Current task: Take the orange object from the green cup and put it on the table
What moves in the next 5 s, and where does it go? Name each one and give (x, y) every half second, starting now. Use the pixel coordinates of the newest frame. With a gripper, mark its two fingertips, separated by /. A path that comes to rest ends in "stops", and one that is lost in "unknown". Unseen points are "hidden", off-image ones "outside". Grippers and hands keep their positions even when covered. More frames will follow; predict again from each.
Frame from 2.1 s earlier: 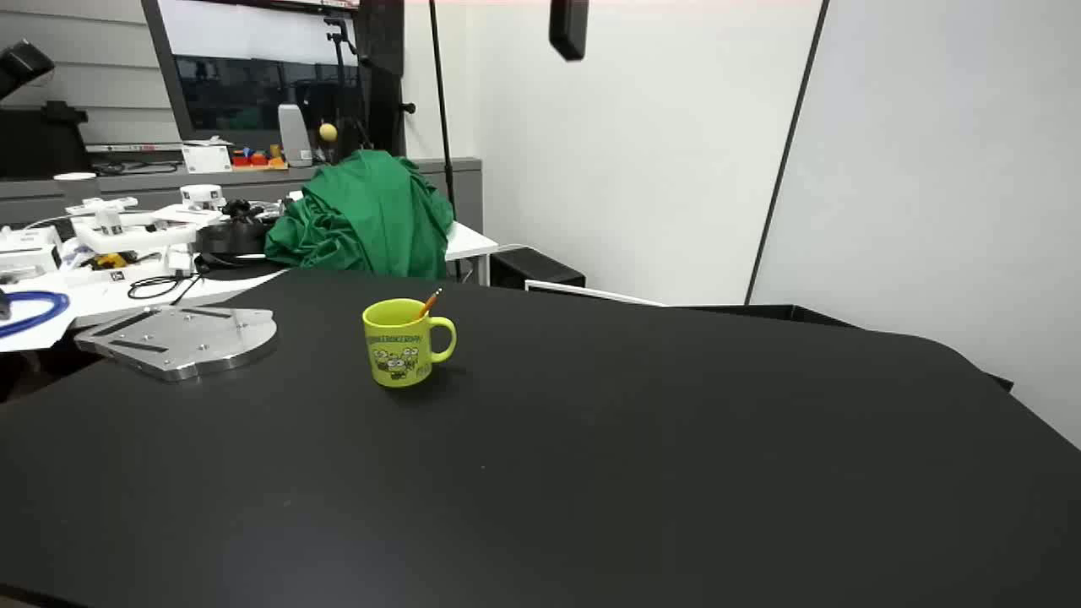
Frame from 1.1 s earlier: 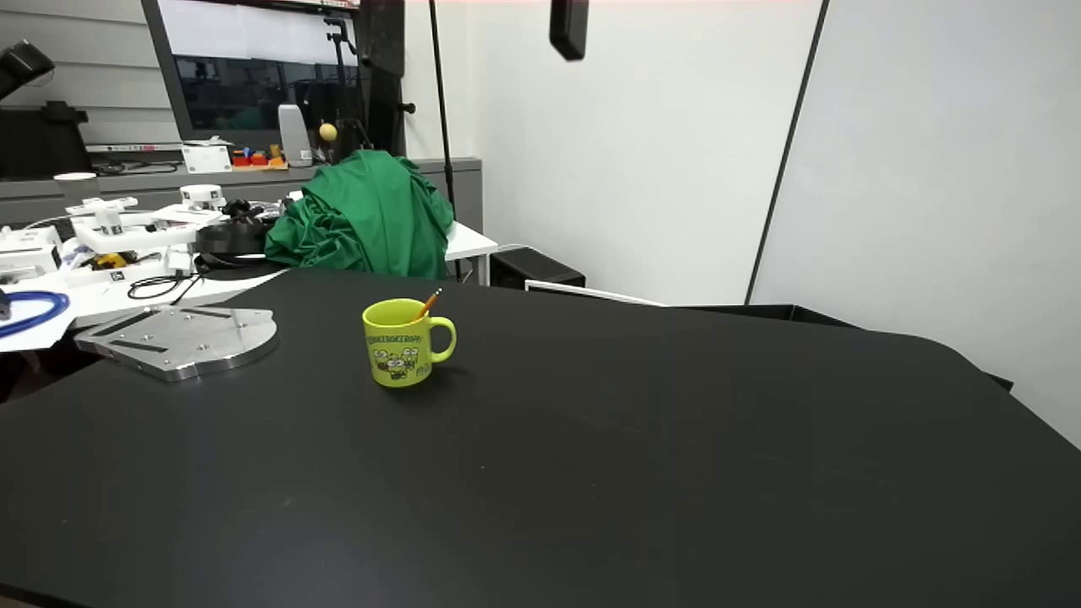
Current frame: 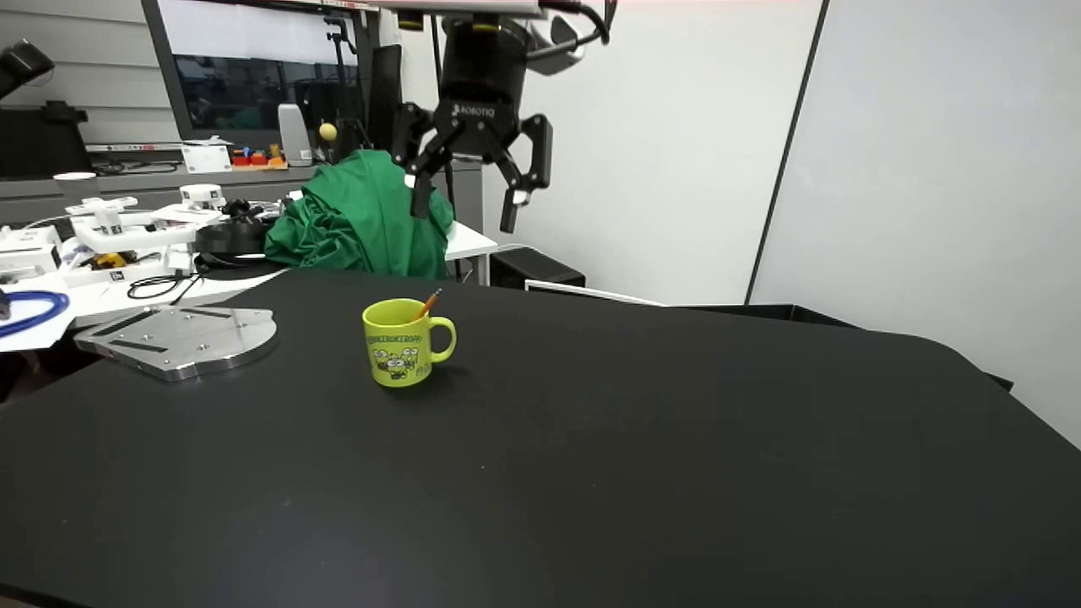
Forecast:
gripper: (504, 233)/(424, 220) (493, 312)/(430, 284) (457, 337)/(406, 301) (442, 322)/(397, 285) (454, 314)/(416, 276) (435, 323)/(408, 283) (426, 314)/(404, 274) (444, 313)/(430, 273) (428, 319)/(419, 279) stops

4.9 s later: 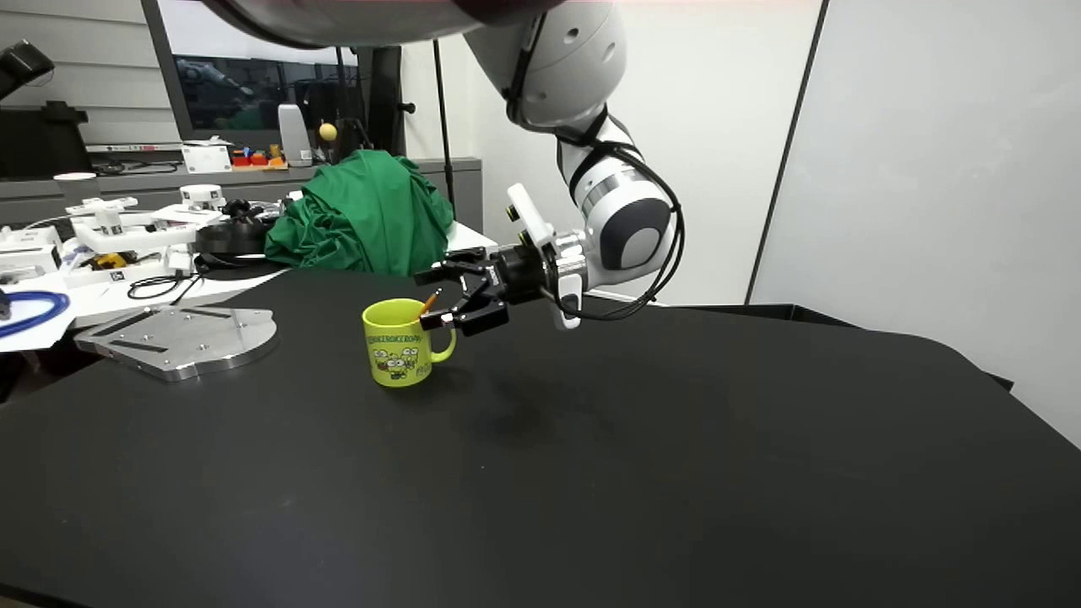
orange hex key: (410, 326) (410, 326) (410, 326) (410, 326) (410, 326) (410, 326) (414, 313) (414, 273) (424, 239) (473, 240) (561, 287)
gripper: (420, 325)/(414, 285) (425, 320)/(420, 283) (416, 312)/(414, 297) (418, 307)/(417, 301) (428, 317)/(425, 293) (427, 306)/(426, 302) (433, 295)/(432, 291) (439, 255)/(438, 251) (440, 202)/(438, 198) (482, 211)/(479, 207) (561, 267)/(557, 264)

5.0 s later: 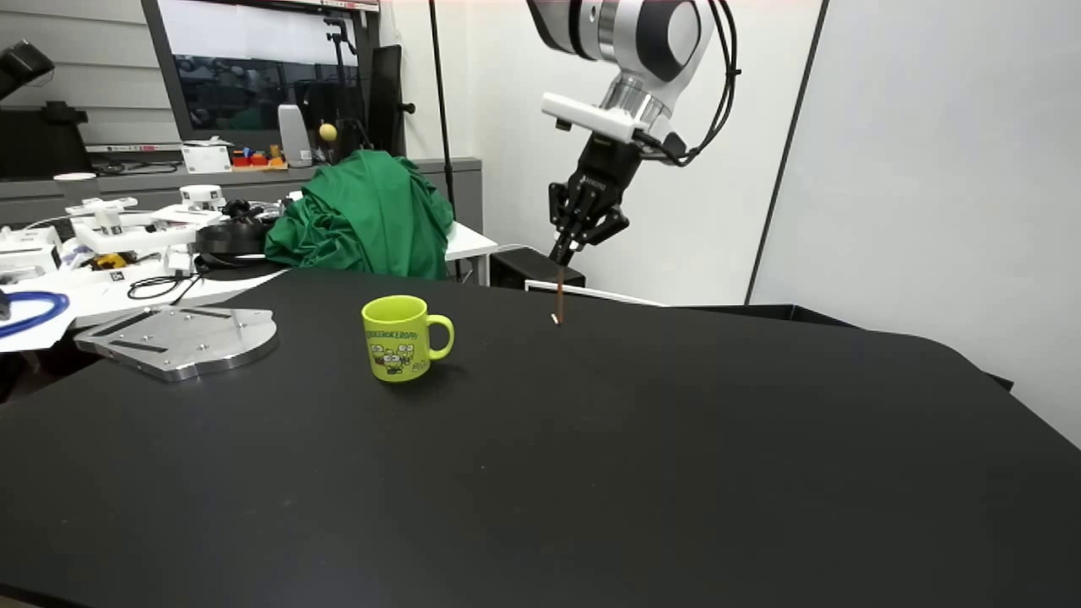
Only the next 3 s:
orange hex key: (561, 287) (604, 316) (594, 349) (586, 377) (582, 387) stops
gripper: (561, 267)/(557, 264) (595, 305)/(591, 303) (573, 357)/(568, 354) (560, 395)/(555, 392) (554, 407)/(549, 404) (551, 405)/(545, 401) (551, 388)/(520, 369)

